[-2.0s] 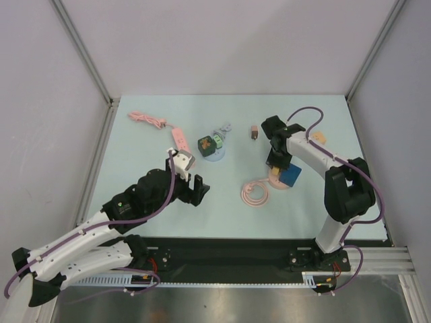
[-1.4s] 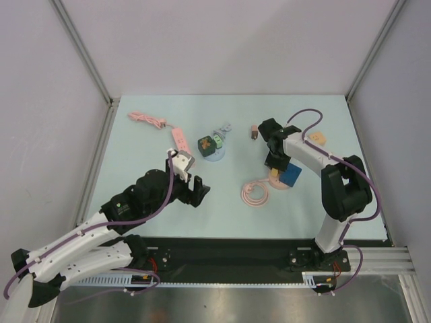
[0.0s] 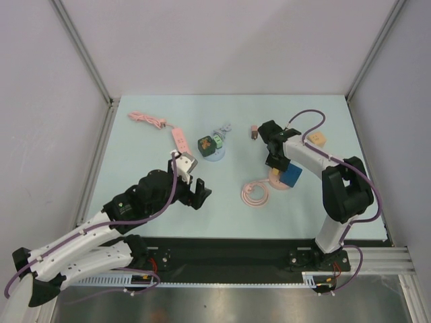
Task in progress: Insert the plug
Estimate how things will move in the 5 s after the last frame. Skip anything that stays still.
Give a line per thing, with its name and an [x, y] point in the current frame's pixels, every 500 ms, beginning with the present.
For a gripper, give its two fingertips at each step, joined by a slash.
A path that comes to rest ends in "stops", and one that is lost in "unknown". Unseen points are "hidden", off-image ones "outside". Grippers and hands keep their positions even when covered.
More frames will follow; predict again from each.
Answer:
orange cube adapter: [317, 139] [317, 139] [317, 139] [317, 139] [317, 139] hidden [315, 142] [315, 142] [311, 141] [304, 138] [302, 135]
robot's left gripper: [193, 177]/[210, 190] [193, 178]/[211, 191] [193, 178]/[211, 191] [193, 177]/[211, 191] [191, 176]/[210, 189] [187, 176]/[208, 189] [182, 146]/[204, 153] [184, 145]/[205, 150] [187, 148]/[207, 153] stops
robot's right gripper: [275, 167]/[281, 170] [274, 168]/[280, 171] [272, 170]/[278, 173] [269, 166]/[277, 169] [263, 151]/[279, 157] [267, 145]/[274, 147] [308, 131]/[328, 143] [314, 134]/[331, 148] [307, 133]/[322, 144] [292, 135]/[309, 143] [296, 134]/[309, 139]

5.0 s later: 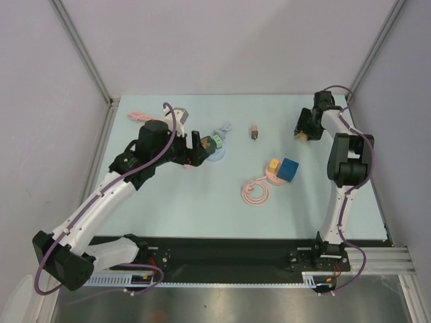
orange cube adapter: [302, 135] [301, 128] [300, 127] [300, 127] [288, 120] [269, 109] [231, 117] [218, 124] [217, 128] [218, 141] [219, 166]
robot's left gripper: [188, 149]/[208, 153] [189, 150]/[209, 154] [188, 150]/[208, 154] [189, 151]/[209, 154] [190, 151]/[209, 155] [196, 139]/[213, 143] [215, 141]/[222, 149] [215, 127]/[218, 139] [215, 129]/[217, 136] [215, 140]/[217, 148] [214, 164]/[215, 173]
robot's right gripper: [297, 134]/[308, 139] [297, 129]/[297, 129] [295, 115]/[312, 120] [293, 121]/[311, 126] [297, 122]/[309, 124] [266, 107]/[276, 110] [233, 114]/[233, 115] [224, 122]/[219, 121] [222, 128]/[217, 126] [222, 140]/[219, 136] [233, 156]/[229, 148]

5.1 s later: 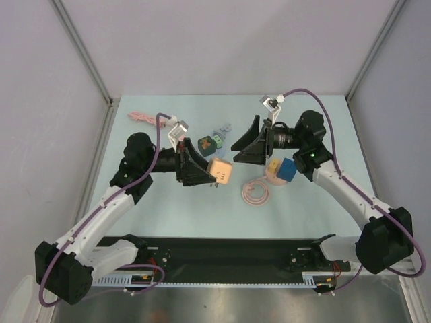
orange cube adapter: [220, 171] [220, 181] [220, 186] [225, 172] [233, 154] [234, 152] [232, 162] [230, 173] [210, 182] [196, 184] [191, 180]
pink power strip: [183, 148] [183, 148] [183, 148] [183, 148] [183, 148] [183, 148] [186, 165] [188, 183] [189, 188] stops
robot's left gripper: [216, 170]/[216, 178] [217, 180]/[216, 188] [217, 184]/[217, 193] [179, 139]/[196, 137] [167, 135]/[183, 130] [172, 143]/[184, 139] [174, 160]/[183, 157] [177, 183]/[197, 179] [154, 154]/[172, 143] [156, 170]/[170, 156] [143, 180]/[157, 164]
robot's right gripper: [233, 158]/[231, 147] [226, 176]/[223, 163] [221, 187]/[219, 180] [232, 164]/[237, 162] [234, 153]/[240, 150] [235, 152]/[241, 149] [237, 155]/[245, 152] [231, 174]/[240, 168] [202, 186]/[207, 173] [192, 194]/[191, 180] [187, 175]/[185, 163]

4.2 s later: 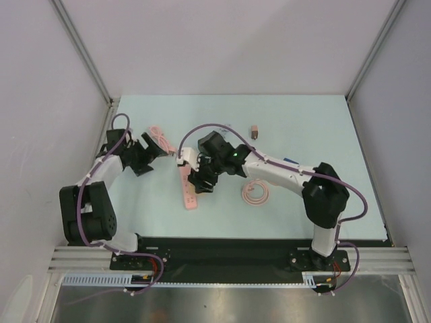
orange cube adapter: [199, 186] [194, 182] [189, 178] [185, 174] [186, 172] [187, 170] [187, 170] [187, 172] stops
robot's left gripper: [153, 168]/[167, 154] [147, 176]/[161, 161] [141, 181]/[156, 165] [141, 181]/[155, 165] [140, 180]/[154, 164] [140, 180]/[154, 164] [140, 180]/[154, 164] [140, 180]/[154, 164] [139, 179]/[154, 163] [136, 179]/[150, 163] [135, 179]/[149, 163]
robot's right gripper: [196, 190]/[198, 177] [183, 180]/[182, 166] [189, 177]/[186, 164] [186, 177]/[183, 165] [189, 175]/[186, 163] [188, 173]/[186, 160] [190, 174]/[187, 161] [189, 177]/[186, 165] [188, 179]/[186, 167] stops

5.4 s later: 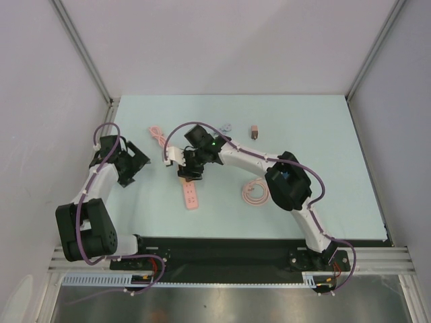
small pink charger plug: [255, 132] [255, 132] [255, 132] [255, 132] [254, 132] [253, 132] [236, 125] [212, 122] [203, 139] [204, 159] [208, 176]
robot's left gripper: [134, 179]/[148, 163] [134, 179]/[148, 163] [139, 176]/[153, 161] [148, 154]/[164, 146] [150, 155]/[166, 148] [152, 156]/[168, 150] [171, 147]/[178, 147] [184, 138]/[188, 146] [195, 137]/[196, 146] [199, 150]/[201, 156] [203, 173]/[203, 178]
robot's right gripper: [188, 181]/[187, 169] [193, 183]/[192, 165] [199, 179]/[199, 157] [241, 120]/[252, 113] [250, 129]/[261, 126] [252, 130]/[256, 129] [230, 117]/[234, 117] [213, 119]/[212, 118] [203, 137]/[201, 136] [203, 154]/[201, 152] [205, 175]/[204, 173]

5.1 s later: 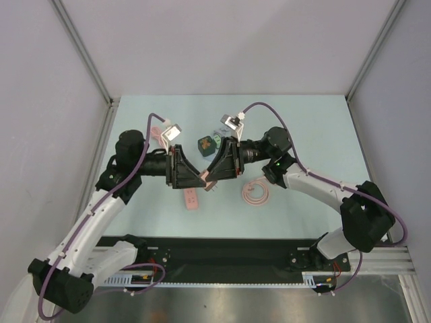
small pink charger plug: [208, 180] [209, 183] [202, 180] [182, 176] hidden hidden hidden hidden hidden hidden hidden
robot's left gripper: [206, 179]/[206, 183] [207, 185]/[207, 187] [204, 183]/[206, 184] [174, 182]/[179, 180] [181, 194]/[186, 192] [188, 199]/[194, 198] stops
robot's right gripper: [205, 177]/[204, 175] [205, 181]/[204, 179] [212, 166]/[208, 159] [236, 141]/[245, 140] [245, 153]/[257, 154] [247, 156]/[259, 156] stops

